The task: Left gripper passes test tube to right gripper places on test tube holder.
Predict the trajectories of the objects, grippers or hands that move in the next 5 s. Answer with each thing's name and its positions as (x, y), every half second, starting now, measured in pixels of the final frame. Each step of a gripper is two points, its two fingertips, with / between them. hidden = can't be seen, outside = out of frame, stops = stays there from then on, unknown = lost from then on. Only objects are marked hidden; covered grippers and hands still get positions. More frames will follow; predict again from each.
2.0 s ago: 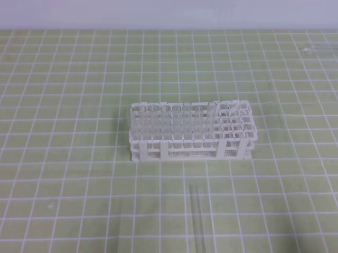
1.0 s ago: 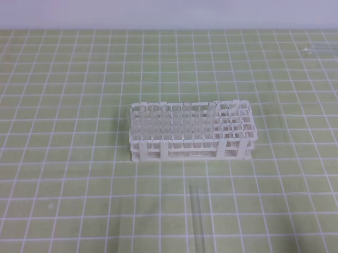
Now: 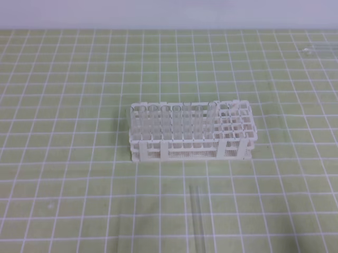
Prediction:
left gripper: outside outside outside (66, 182)/(90, 203) (132, 196)/(157, 215) (174, 217)/(205, 231) (189, 233)/(224, 240) (191, 245)/(225, 250) (191, 249)/(222, 252) (191, 252)/(214, 252) (191, 239)/(203, 242)

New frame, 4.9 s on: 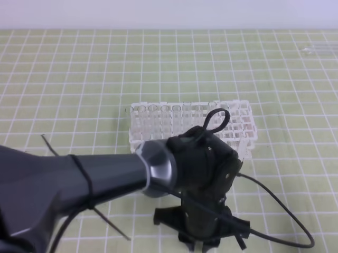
clear glass test tube: (196, 222) hidden (204, 207) (206, 216) (211, 212) (211, 209) (211, 209) (225, 222) (263, 240) (265, 199) (285, 196)
left gripper: (192, 251)/(204, 252) (187, 192)/(198, 198) (177, 228)/(188, 240) (182, 230)/(191, 246) (190, 228)/(199, 243) (191, 228)/(201, 242) (191, 228)/(201, 242) (205, 239)/(214, 251) (241, 247)/(251, 250) (249, 221)/(258, 237) (271, 215)/(280, 232)
right gripper: outside outside outside outside outside outside outside outside (317, 176)/(335, 151) (304, 178)/(328, 146) (298, 183)/(322, 150)

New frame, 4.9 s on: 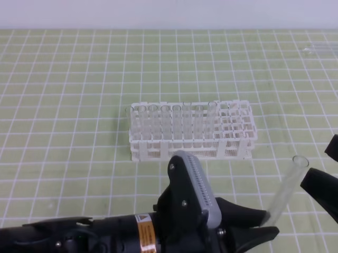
clear glass test tube: (284, 193) (290, 204) (289, 197) (287, 190) (288, 188) (288, 188) (287, 189) (290, 185) (297, 177) stops
left gripper: (269, 214)/(279, 230) (276, 221)/(285, 239) (276, 216)/(285, 232) (274, 211)/(284, 226) (274, 210)/(284, 225) (275, 210)/(285, 226) (276, 207)/(288, 227) (260, 192)/(275, 217) (177, 157)/(190, 173) (78, 164)/(88, 174) (23, 198)/(31, 209)
right gripper: (303, 181)/(327, 148) (281, 191)/(304, 159) (274, 187)/(290, 161) (274, 181)/(287, 160) (278, 176)/(288, 159) (278, 175)/(288, 159) (278, 175)/(287, 160) (283, 167)/(293, 153) (290, 155)/(302, 143) stops

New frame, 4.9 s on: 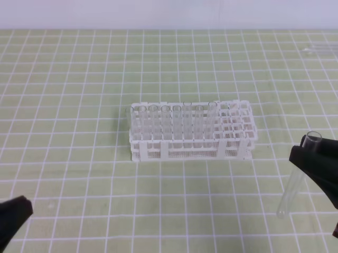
clear glass test tube: (297, 177) (296, 175) (288, 164) (269, 140) (250, 116) (233, 103) (224, 107) (222, 109) (223, 111) (224, 113) (223, 125)
left gripper: (24, 197)/(32, 209) (21, 201)/(29, 212) (20, 204)/(28, 214) outside outside outside outside outside outside outside outside
right gripper: (290, 155)/(302, 142) (290, 152)/(302, 140) (283, 141)/(295, 129) (263, 116)/(276, 107) (243, 92)/(257, 84) (226, 79)/(240, 72) (217, 83)/(230, 77) (215, 86)/(228, 81) (217, 89)/(229, 83) (218, 91)/(230, 86) (216, 93)/(234, 86)

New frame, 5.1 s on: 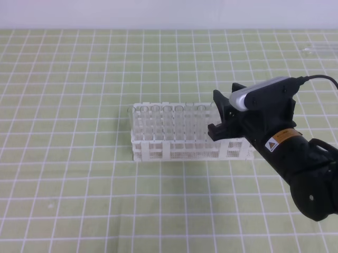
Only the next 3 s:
right gripper: (215, 93)/(234, 85) (257, 62)/(271, 53) (283, 43)/(293, 33) outside outside outside outside

